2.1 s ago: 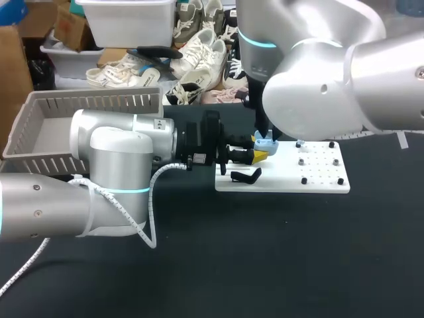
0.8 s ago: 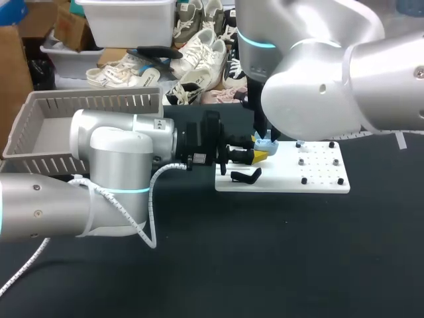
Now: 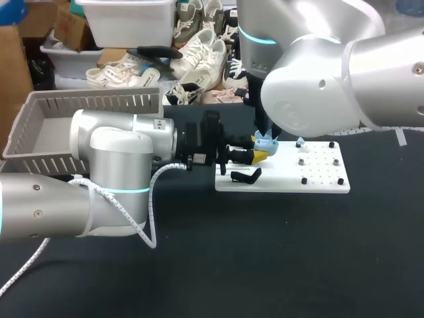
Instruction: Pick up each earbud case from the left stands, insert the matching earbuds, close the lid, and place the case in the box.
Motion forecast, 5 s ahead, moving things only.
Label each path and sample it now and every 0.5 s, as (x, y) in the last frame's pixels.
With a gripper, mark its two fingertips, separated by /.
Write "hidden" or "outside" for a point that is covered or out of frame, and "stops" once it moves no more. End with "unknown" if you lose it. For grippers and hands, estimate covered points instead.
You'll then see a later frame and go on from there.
robot's right gripper: (268, 134)/(274, 136) (268, 135)/(275, 137) (269, 136)/(275, 138) (270, 137)/(277, 139) (270, 140)/(276, 142) (270, 142)/(276, 145) (270, 142)/(276, 144) (270, 138)/(281, 142) (302, 125)/(315, 130) (323, 126)/(340, 130) (310, 129)/(324, 133)

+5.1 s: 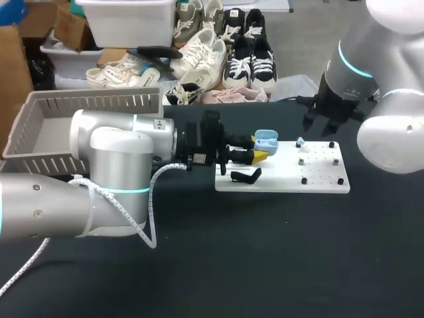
light blue earbud: (300, 142) (300, 142) (300, 142) (300, 142) (300, 142) (300, 142) (300, 142) (299, 142) (301, 136) (304, 130) (301, 128)
robot's right gripper: (309, 130)/(322, 133) (303, 133)/(317, 138) (299, 136)/(313, 143) (295, 138)/(308, 144) (295, 140)/(308, 146) (294, 141)/(307, 146) (295, 142)/(305, 146) (298, 143)/(303, 145) (302, 139)/(307, 141) (308, 131)/(314, 133) (302, 128)/(309, 128)

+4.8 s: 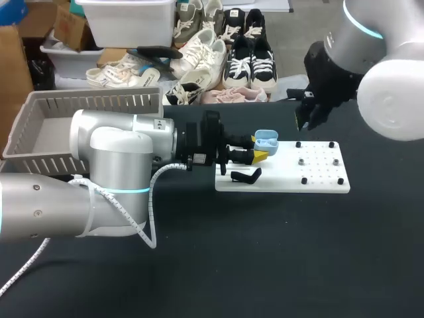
light blue earbud: (305, 126) (294, 132) (282, 139) (275, 138) (271, 137) (269, 138) (267, 138) stops
robot's right gripper: (302, 126)/(308, 127) (296, 137)/(302, 135) (277, 142)/(283, 140) (270, 136)/(276, 134) (267, 135)/(272, 133) (264, 137)/(269, 135) (264, 138)/(269, 135) (263, 137)/(268, 134) (260, 139)/(266, 137) stops

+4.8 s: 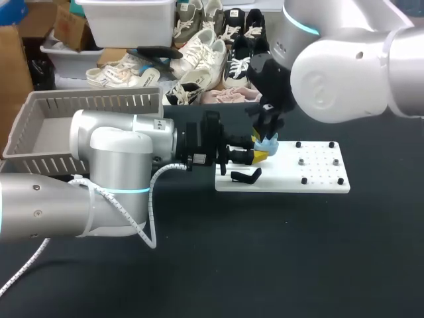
light blue earbud case: (266, 142) (266, 142) (266, 142) (266, 143) (266, 144) (266, 143) (266, 143) (266, 143) (264, 141) (252, 133) (228, 124)
robot's left gripper: (265, 146)/(266, 154) (265, 146)/(266, 154) (265, 146)/(266, 154) (264, 146)/(266, 154) (265, 146)/(266, 155) (265, 146)/(266, 154) (265, 146)/(266, 154) (265, 146)/(266, 154) (265, 146)/(266, 154) (265, 146)/(266, 154) (228, 120)/(230, 129)
robot's right gripper: (261, 139)/(266, 137) (262, 139)/(268, 137) (263, 140)/(268, 138) (262, 141)/(267, 139) (262, 142)/(267, 140) (257, 141)/(269, 136) (270, 114)/(284, 112) (273, 119)/(287, 118) (271, 130)/(284, 129) (282, 115)/(297, 116) (328, 155)/(344, 160)

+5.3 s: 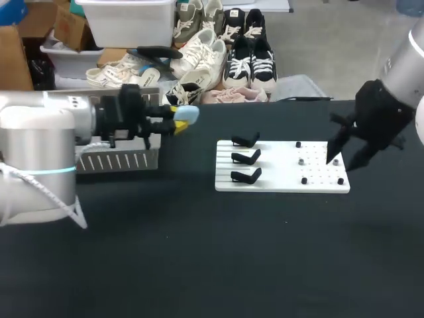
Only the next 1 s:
light blue earbud case: (186, 116) (132, 111) (119, 111)
robot's left gripper: (183, 115)/(186, 123) (130, 110)/(133, 119) (118, 112)/(121, 119)
robot's right gripper: (330, 162)/(346, 168) (325, 137)/(344, 145) (324, 131)/(343, 140)

